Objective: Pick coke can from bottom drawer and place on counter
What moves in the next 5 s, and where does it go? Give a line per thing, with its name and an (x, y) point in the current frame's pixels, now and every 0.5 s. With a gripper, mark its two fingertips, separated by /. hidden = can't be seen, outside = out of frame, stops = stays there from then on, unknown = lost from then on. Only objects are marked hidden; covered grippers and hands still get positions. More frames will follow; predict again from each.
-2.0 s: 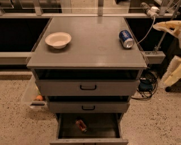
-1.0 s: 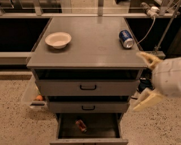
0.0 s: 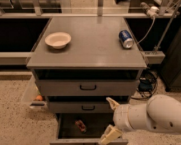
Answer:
robot gripper with yellow fingers: (107, 98)/(99, 144) (105, 108)/(96, 144) (100, 121)/(92, 144) (100, 119)/(87, 144) (100, 117)/(86, 144) (97, 116)/(83, 143) (91, 114)/(79, 138) (90, 117)/(78, 141) (89, 119)/(78, 142) (86, 120)/(76, 141) (82, 118)/(72, 138)

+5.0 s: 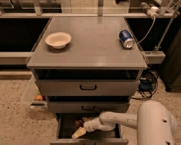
robot gripper with yellow fingers: (82, 118)/(72, 138) (81, 118)/(71, 138) (80, 116)/(70, 137) (81, 115)/(70, 135) (80, 114)/(70, 136) (82, 114)/(72, 136) (82, 114)/(73, 136) (84, 115)/(75, 135) (85, 114)/(76, 134) (87, 115)/(77, 135) (87, 117)/(78, 136)

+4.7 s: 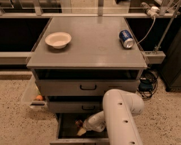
red coke can: (81, 126) (81, 126) (81, 126) (81, 125) (81, 125) (82, 125) (83, 124) (88, 124) (93, 126) (96, 128) (97, 125)
robot gripper with yellow fingers: (87, 116)/(78, 135) (87, 117)/(78, 136) (86, 119)/(78, 134) (84, 121)/(79, 131) (83, 122)/(79, 129) (84, 121)/(80, 129) (86, 121)/(82, 129) (91, 121)/(87, 130) (97, 123)/(92, 132) (101, 125)/(96, 135) (101, 121)/(96, 132)

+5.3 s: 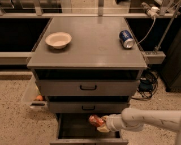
red coke can: (97, 121) (101, 116) (103, 112) (103, 110) (96, 101) (87, 90) (84, 86) (87, 81) (90, 74) (92, 70) (94, 67)
robot gripper with yellow fingers: (101, 118)/(97, 129) (104, 112)/(101, 125) (106, 107)/(104, 121) (106, 104)/(104, 119) (99, 95)/(99, 111) (89, 82)/(91, 100) (86, 78)/(89, 97) (89, 73)/(91, 91) (92, 66)/(95, 82) (94, 61)/(97, 77) (96, 58)/(99, 73)

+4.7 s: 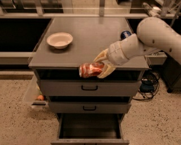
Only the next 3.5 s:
red coke can: (92, 70) (95, 65) (96, 59) (95, 54) (95, 48) (95, 49) stops
robot gripper with yellow fingers: (94, 61)/(97, 77) (97, 56)/(100, 72) (98, 51)/(101, 66) (97, 46)/(100, 61) (97, 41)/(100, 55) (97, 41)/(100, 56) stops

